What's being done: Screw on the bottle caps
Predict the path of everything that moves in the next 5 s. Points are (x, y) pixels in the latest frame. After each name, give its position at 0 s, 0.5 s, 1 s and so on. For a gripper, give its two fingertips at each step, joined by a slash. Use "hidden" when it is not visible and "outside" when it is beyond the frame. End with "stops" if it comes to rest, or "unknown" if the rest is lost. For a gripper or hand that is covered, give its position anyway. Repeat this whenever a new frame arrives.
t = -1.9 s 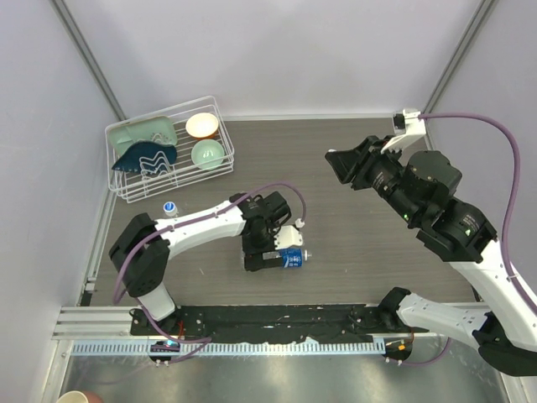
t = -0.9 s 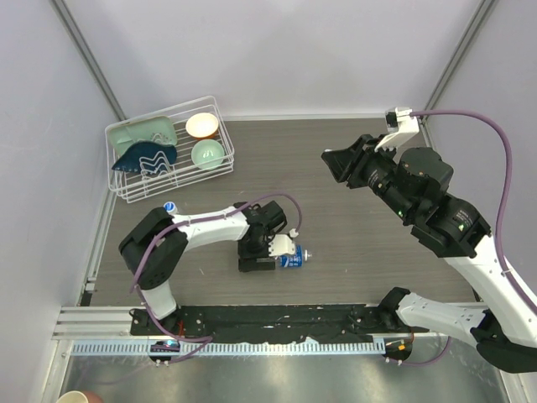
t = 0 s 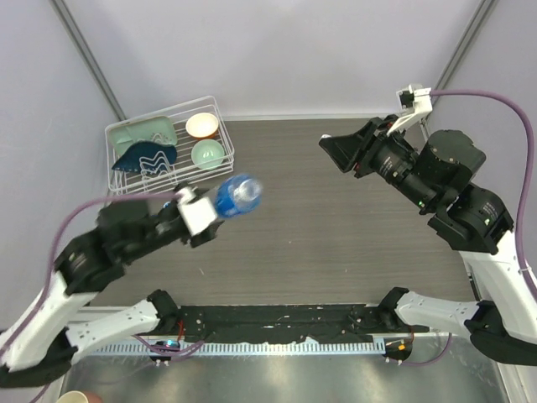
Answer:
clear bottle with blue label: (232, 199) (254, 224) (267, 210) (258, 218) (258, 218) (257, 218) (255, 215) (253, 211) (252, 208) (250, 202) (248, 197)
white bottle cap: (326, 139) (311, 154) (284, 154) (268, 164) (262, 180) (256, 189) (253, 187) (251, 182) (250, 178) (248, 174) (246, 170)
robot's left gripper: (215, 195)/(227, 221) (251, 236)/(258, 259) (272, 235)/(279, 252) (268, 234)/(273, 254) (267, 232)/(272, 253) (267, 232)/(271, 253) (265, 228)/(271, 248) (264, 225)/(270, 245) (262, 221)/(270, 240) (259, 217)/(268, 235) (256, 209)/(267, 226)
robot's right gripper: (324, 140)/(333, 138) (307, 156)/(314, 150) (281, 156)/(287, 149) (266, 166)/(269, 158) (253, 188)/(254, 179) (255, 192)/(257, 183) (248, 191)/(251, 180) (247, 187)/(251, 177) (243, 183)/(250, 175) (243, 178)/(253, 172) (244, 185)/(259, 177)

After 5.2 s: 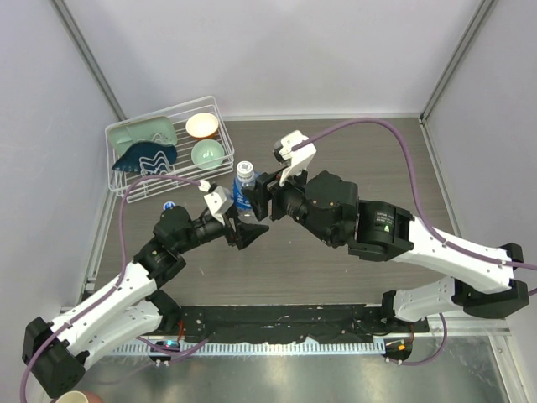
clear bottle with blue label: (247, 196) (245, 202) (249, 217) (256, 229) (259, 231) (260, 231) (260, 228) (261, 223) (259, 217) (253, 210) (251, 206)
white bottle cap: (245, 168) (240, 175) (244, 190) (253, 203) (257, 205) (258, 204) (259, 201) (262, 195) (258, 189) (250, 182) (249, 179)
robot's left gripper: (256, 206)/(267, 224) (258, 205)/(267, 225) (271, 226)/(273, 250) (274, 236)/(274, 260) (276, 239)/(275, 263) (277, 239)/(276, 263) (277, 237)/(276, 261) (274, 234)/(276, 257) (271, 229)/(274, 250) (262, 218)/(270, 238) (257, 215)/(267, 233)
robot's right gripper: (243, 190)/(262, 178) (250, 196)/(271, 173) (268, 174)/(279, 141) (271, 207)/(259, 173) (264, 210)/(250, 180) (258, 210)/(247, 189) (256, 208)/(249, 197) (258, 199)/(253, 189) (252, 195)/(252, 185) (241, 189)/(248, 180) (242, 185)/(254, 180)

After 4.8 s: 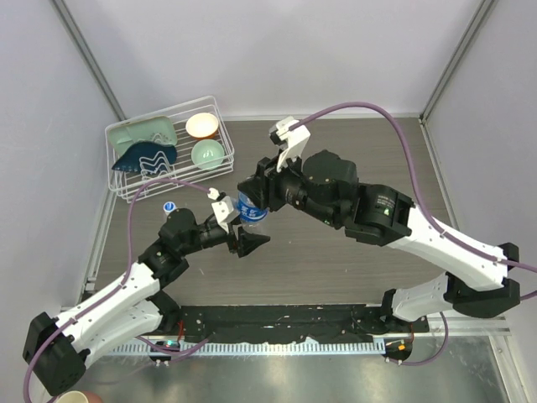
clear bottle with blue label: (253, 207) (250, 205) (243, 197) (246, 222) (249, 244) (250, 246) (251, 245) (251, 243) (251, 243) (253, 235) (257, 225)
white bottle cap: (250, 181) (248, 178) (238, 171) (242, 196) (245, 218) (247, 220) (247, 218) (248, 216) (248, 216) (251, 208) (258, 198)
robot's left gripper: (259, 215)/(268, 234) (255, 215)/(265, 233) (252, 206)/(264, 223) (263, 227)/(268, 248) (269, 254)/(262, 278) (270, 257)/(262, 280) (270, 256)/(262, 279) (271, 254)/(263, 277) (271, 253)/(264, 276) (270, 246)/(266, 269) (263, 235)/(267, 256)
robot's right gripper: (240, 187)/(251, 180) (243, 186)/(257, 181) (236, 192)/(259, 178) (278, 210)/(290, 174) (255, 210)/(251, 177) (257, 227)/(244, 197) (250, 225)/(241, 207) (249, 227)/(239, 208) (245, 222)/(239, 210) (245, 214)/(241, 203) (250, 203)/(252, 193)

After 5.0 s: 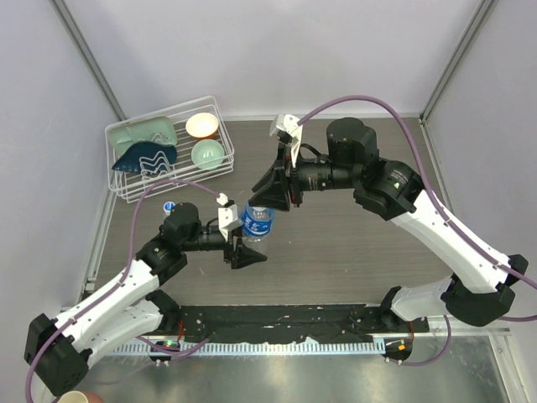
clear bottle with blue label: (257, 225) (256, 218) (255, 210) (249, 207) (232, 210) (220, 215) stops
white bottle cap: (258, 198) (257, 191) (256, 185) (248, 183) (230, 187) (216, 195) stops
robot's left gripper: (263, 235)/(266, 255) (257, 228)/(263, 248) (257, 223)/(264, 243) (246, 209)/(260, 237) (204, 192)/(227, 223) (161, 189)/(195, 209) (156, 198)/(191, 214) (157, 198)/(191, 214) (158, 199)/(192, 215) (163, 197)/(196, 213) (162, 171)/(198, 185)
robot's right gripper: (249, 202)/(252, 192) (237, 188)/(244, 179) (242, 190)/(250, 181) (238, 186)/(246, 177) (220, 190)/(228, 181) (203, 201)/(210, 193) (204, 201)/(211, 193) (203, 203)/(214, 192) (199, 202)/(215, 185) (193, 198)/(214, 175) (200, 192)/(223, 168)

